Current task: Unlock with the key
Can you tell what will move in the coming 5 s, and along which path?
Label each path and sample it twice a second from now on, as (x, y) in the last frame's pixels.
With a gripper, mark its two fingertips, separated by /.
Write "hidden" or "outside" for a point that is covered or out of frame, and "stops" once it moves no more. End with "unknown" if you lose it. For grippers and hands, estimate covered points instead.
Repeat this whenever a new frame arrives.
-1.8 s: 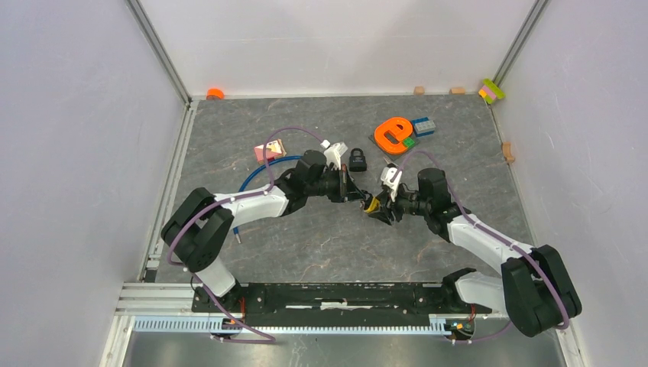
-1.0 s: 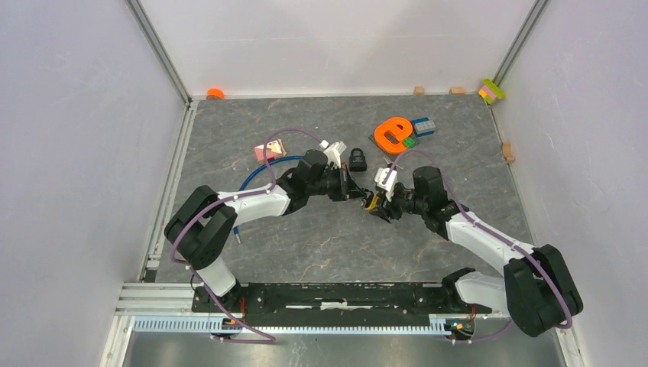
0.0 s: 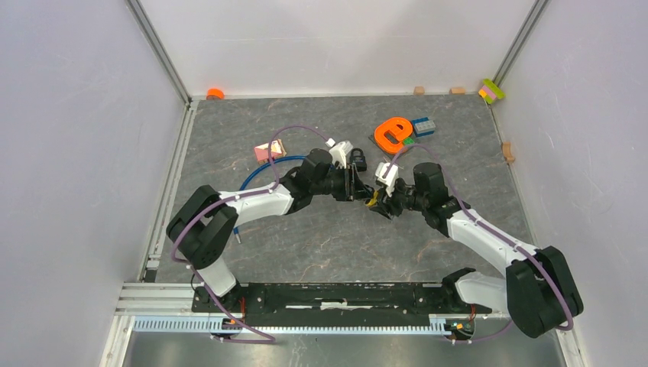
robot's left gripper: (368, 196)/(373, 196) (365, 197)/(373, 197) (355, 195)/(367, 196) (359, 195)/(366, 196) (364, 195)/(365, 195) (366, 197)/(366, 197) (369, 197)/(369, 197) (370, 199)/(370, 199) (367, 203)/(372, 203) (368, 202)/(368, 202) (368, 209)/(368, 209)
robot's right gripper: (370, 205)/(375, 193) (370, 200)/(375, 187) (373, 200)/(378, 187) (372, 205)/(376, 191) (372, 206)/(376, 192) (373, 207)/(377, 194) (373, 205)/(378, 192) (373, 207)/(378, 193) (373, 210)/(376, 196) (372, 213)/(375, 199) (371, 218)/(373, 204)

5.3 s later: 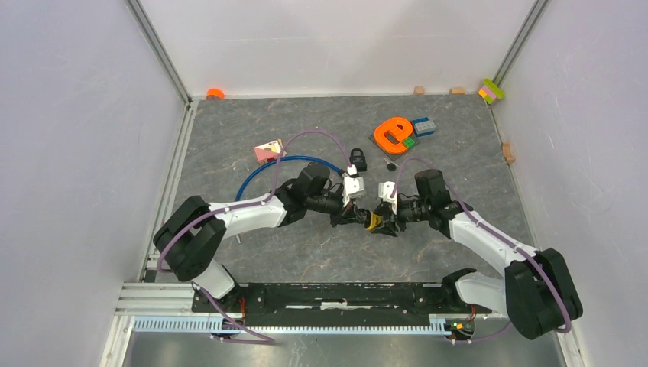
yellow padlock: (376, 221) (378, 204) (375, 201) (372, 201) (365, 196) (365, 199) (364, 201) (363, 202) stops
small keys on a ring: (361, 216) (363, 199) (361, 196) hidden hidden hidden hidden hidden hidden hidden hidden
robot's left gripper: (364, 221)/(364, 221) (353, 189)/(359, 206) (359, 193)/(371, 199) (376, 201)/(381, 202) (367, 195)/(371, 197) (362, 201)/(364, 205) (362, 201)/(364, 205) (364, 199)/(366, 203) (360, 207)/(362, 211) stops
robot's right gripper: (370, 229)/(370, 216) (372, 211)/(375, 197) (370, 205)/(373, 191) (370, 205)/(374, 191) (379, 207)/(386, 185) (374, 218)/(376, 196) (369, 222)/(370, 200) (367, 223)/(368, 205) (364, 218)/(364, 211) (361, 219)/(361, 209) (366, 215)/(368, 199)

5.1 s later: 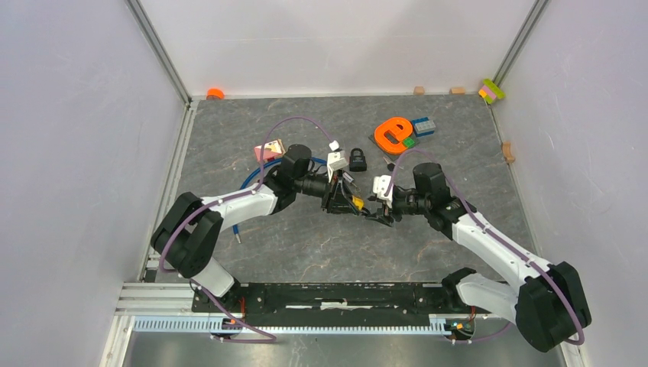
yellow padlock: (360, 205) (357, 208) (341, 210) (312, 202) (302, 200) (298, 202) (299, 196) stops
robot's left gripper: (360, 206)/(360, 212) (358, 208)/(358, 215) (340, 208)/(341, 216) (308, 201)/(312, 204) (300, 199)/(304, 199) (293, 194)/(302, 194) (271, 172)/(289, 176) (259, 156)/(281, 164) (271, 173)/(289, 184) stops
robot's right gripper: (366, 215)/(368, 199) (363, 221)/(362, 217) (364, 231)/(361, 213) (366, 226)/(365, 206) (366, 224)/(366, 205) (367, 225)/(367, 206) (372, 206)/(381, 179) (380, 170)/(398, 150) (366, 162)/(383, 146) (349, 156)/(367, 143) (350, 162)/(366, 152)

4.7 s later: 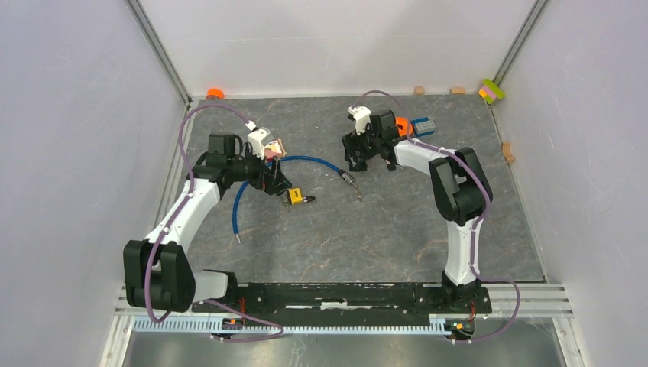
black padlock: (357, 160) (363, 172) (368, 184) (368, 214) (359, 227) stops
robot's left gripper: (273, 174)/(290, 184) (273, 173)/(290, 184) (272, 171)/(290, 182) (273, 167)/(290, 179) (272, 166)/(290, 178) (264, 162)/(284, 174) (263, 163)/(284, 174) (266, 165)/(286, 176) stops
robot's right gripper: (348, 157)/(366, 146) (353, 164)/(365, 156) (365, 186)/(376, 176) (368, 223)/(373, 208) (359, 245)/(361, 220) (367, 210)/(378, 183) (386, 171)/(408, 154) (384, 168)/(400, 157) (386, 169)/(396, 162) stops

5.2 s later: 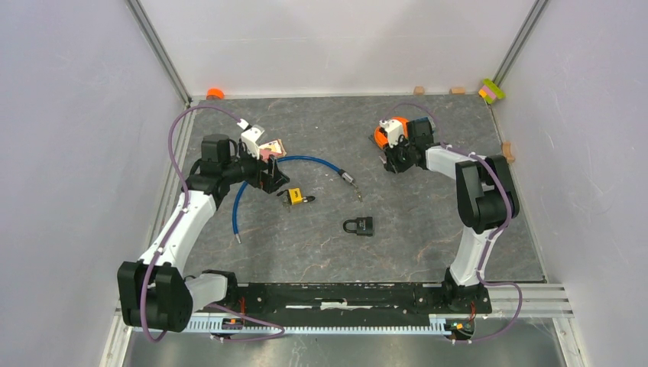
black-headed key: (386, 162) (354, 153) (339, 149) (339, 149) (341, 150) (343, 152) hidden hidden hidden hidden hidden
robot's right gripper: (388, 168)/(392, 165) (389, 182)/(394, 177) (348, 151)/(361, 137) (337, 145)/(348, 136) (339, 150)/(347, 142) (351, 159)/(355, 156) (349, 162)/(360, 151) (336, 153)/(345, 145) (337, 153)/(343, 148) (347, 161)/(351, 158) (372, 181)/(376, 177)

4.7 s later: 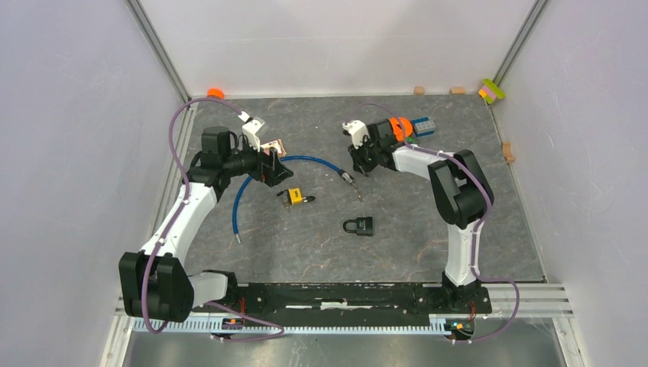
robot's left gripper: (274, 161)/(292, 172) (276, 161)/(293, 173) (312, 176)/(323, 191) (349, 191)/(358, 191) (362, 193)/(367, 191) (361, 197)/(364, 195) (362, 199)/(364, 197) (364, 197)/(365, 196) (364, 198)/(364, 197) (361, 202)/(362, 201) (357, 205)/(360, 205)
robot's right gripper: (356, 167)/(360, 163) (377, 188)/(381, 184) (377, 203)/(380, 197) (362, 201)/(364, 195) (361, 199)/(363, 193) (360, 199)/(362, 192) (360, 199)/(362, 192) (360, 200)/(362, 194) (361, 198)/(363, 195) stops

